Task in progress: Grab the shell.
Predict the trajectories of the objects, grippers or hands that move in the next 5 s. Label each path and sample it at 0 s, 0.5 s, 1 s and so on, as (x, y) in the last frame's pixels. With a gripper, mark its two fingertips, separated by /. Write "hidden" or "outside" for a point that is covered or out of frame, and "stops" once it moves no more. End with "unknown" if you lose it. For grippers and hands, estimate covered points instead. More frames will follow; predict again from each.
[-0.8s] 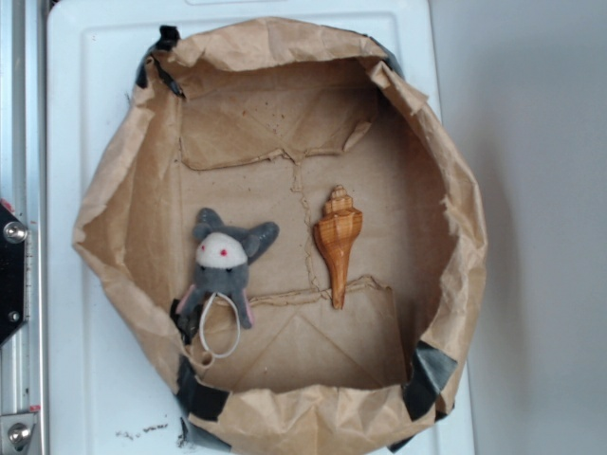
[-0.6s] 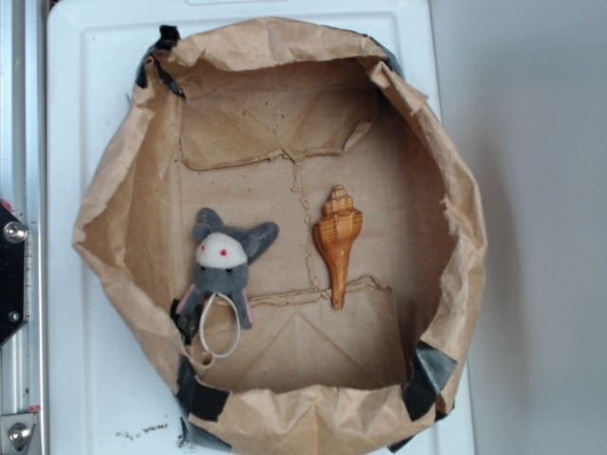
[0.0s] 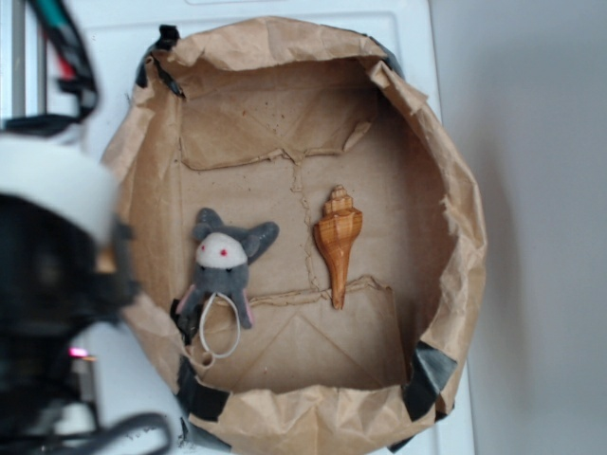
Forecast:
orange spiral seashell: (338, 237) (338, 237) (338, 237) (338, 237) (338, 237) (338, 237) (337, 236) (335, 235) (334, 234) (345, 226) (358, 219)
black robot gripper: (62, 327)/(114, 280) (225, 250)/(280, 195) (229, 237)/(282, 182) (251, 227)/(302, 175) (288, 218)/(339, 171) (302, 223)/(352, 178) (308, 228)/(359, 184) (304, 233)/(354, 190) (306, 234)/(355, 197) (325, 227)/(370, 198) (340, 218)/(383, 198)

